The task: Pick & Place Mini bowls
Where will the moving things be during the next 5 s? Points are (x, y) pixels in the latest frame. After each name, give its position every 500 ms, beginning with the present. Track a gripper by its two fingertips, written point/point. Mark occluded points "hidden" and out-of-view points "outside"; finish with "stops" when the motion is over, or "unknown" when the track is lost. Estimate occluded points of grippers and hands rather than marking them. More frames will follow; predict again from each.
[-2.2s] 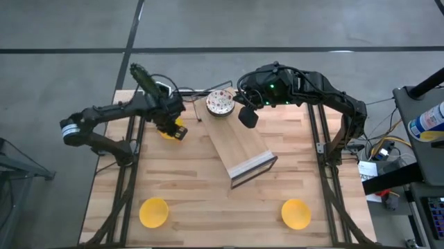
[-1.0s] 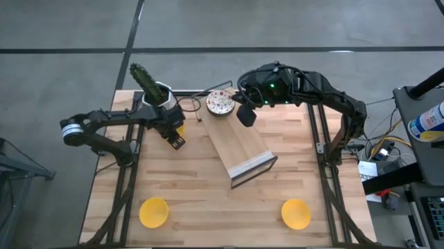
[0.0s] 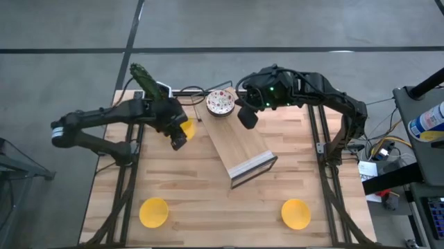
yellow mini bowl: (180, 127) (199, 131) (218, 134) (233, 138) (232, 141) (232, 142) (232, 142) (235, 142) stops
robot's left gripper: (186, 135)/(186, 135) (207, 146)/(207, 146) (229, 149)/(229, 149) (228, 151)/(228, 151) (228, 154)/(227, 157) (219, 143)/(219, 148) (211, 146)/(211, 148) (220, 147)/(220, 147) (211, 145)/(211, 145) (197, 129)/(197, 129) (187, 125)/(186, 127)
robot's right gripper: (235, 103)/(235, 103) (246, 114)/(246, 114) (248, 116)/(248, 116) (252, 111)/(252, 111) (250, 114)/(250, 114) (250, 115)/(250, 114) (250, 115)/(250, 115) (250, 117)/(250, 117) (265, 135)/(265, 135) (283, 171)/(283, 171) (297, 196)/(302, 188)

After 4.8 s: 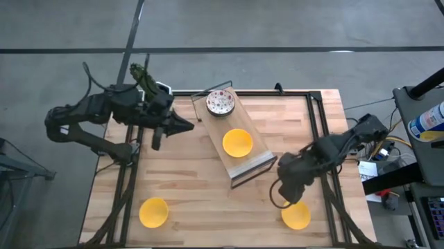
yellow mini bowl: (296, 214) (296, 214) (296, 214) (296, 214) (294, 215) (287, 216) (266, 183) (244, 147) (238, 136) (238, 140) (239, 141)
robot's left gripper: (188, 123)/(187, 123) (184, 124)/(183, 127) (184, 124)/(183, 126) (184, 124)/(182, 126) (184, 124)/(182, 126) (184, 124)/(183, 126) (185, 126)/(183, 128) (185, 128)/(184, 130) stops
robot's right gripper: (293, 191)/(297, 186) (300, 202)/(305, 194) (297, 206)/(302, 200) (297, 207)/(302, 200) (300, 205)/(301, 204) (298, 212)/(298, 212) (274, 181)/(274, 181) (258, 140)/(258, 140) (248, 130)/(248, 130) (250, 134)/(250, 134) (250, 134)/(250, 134)

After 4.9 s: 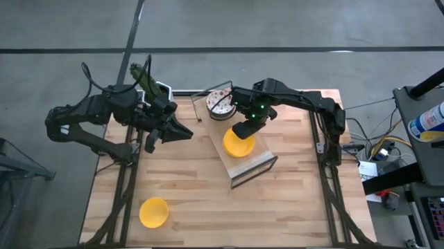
robot's left gripper: (185, 130)/(184, 132) (185, 130)/(184, 132) (185, 131)/(184, 133) (185, 131)/(184, 133) (184, 139)/(183, 140) (174, 171)/(175, 172) (156, 187)/(157, 189) (155, 192)/(156, 197) (154, 199)/(154, 205) stops
robot's right gripper: (250, 135)/(250, 135) (246, 135)/(250, 131) (245, 125)/(247, 124) (245, 128)/(245, 128) (241, 125)/(241, 125) (234, 129)/(234, 129) (233, 128)/(233, 128) (232, 129)/(232, 129) stops

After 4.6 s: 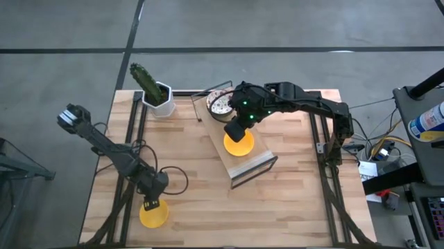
yellow mini bowl: (153, 212) (154, 212) (155, 212) (152, 215) (161, 208) (175, 203) (179, 203) (181, 203) (186, 202) (196, 200) (207, 199)
robot's left gripper: (157, 198)/(157, 203) (155, 198)/(156, 202) (156, 204)/(156, 204) (149, 210)/(149, 210) (157, 201)/(157, 201) (174, 197)/(174, 197) (176, 197)/(176, 197) (179, 196)/(179, 196) (185, 193)/(185, 193) (195, 182)/(194, 182) (202, 164)/(201, 164)
robot's right gripper: (229, 129)/(229, 129) (229, 129)/(229, 129) (221, 136)/(221, 136) (203, 161)/(203, 160) (190, 183)/(188, 176) (187, 194)/(184, 188) (192, 203)/(189, 198) (193, 205)/(191, 201) (196, 207)/(196, 207) (201, 209)/(201, 209) (208, 203)/(208, 203)

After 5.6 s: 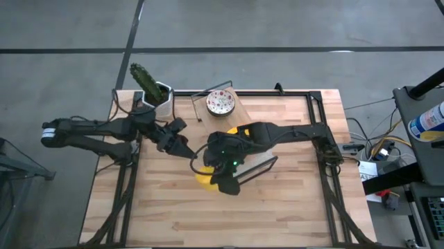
yellow mini bowl: (210, 177) (225, 145) (238, 135) stops
robot's left gripper: (193, 154)/(191, 154) (188, 145)/(184, 145) (188, 145)/(185, 145) (188, 145)/(185, 145) (188, 145)/(185, 145) (189, 143)/(186, 144) (186, 133)/(186, 133) (167, 124)/(167, 124) (170, 130)/(170, 130) (174, 151)/(174, 151) (167, 152)/(167, 152)
robot's right gripper: (211, 186)/(211, 186) (220, 155)/(220, 155) (231, 143)/(231, 143) (229, 146)/(230, 146) (225, 147)/(227, 142) (226, 138)/(227, 136) (211, 149)/(211, 149) (230, 140)/(230, 140) (245, 143)/(245, 142) (255, 152)/(255, 152) (268, 154)/(268, 154)

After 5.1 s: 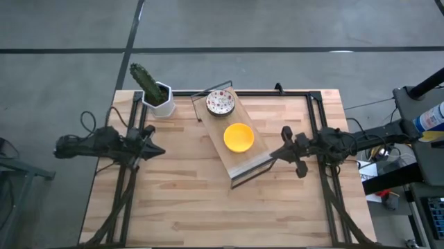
robot's right gripper: (269, 155)/(269, 155) (279, 156)/(279, 156) (281, 159)/(281, 159) (279, 162)/(279, 162) stops

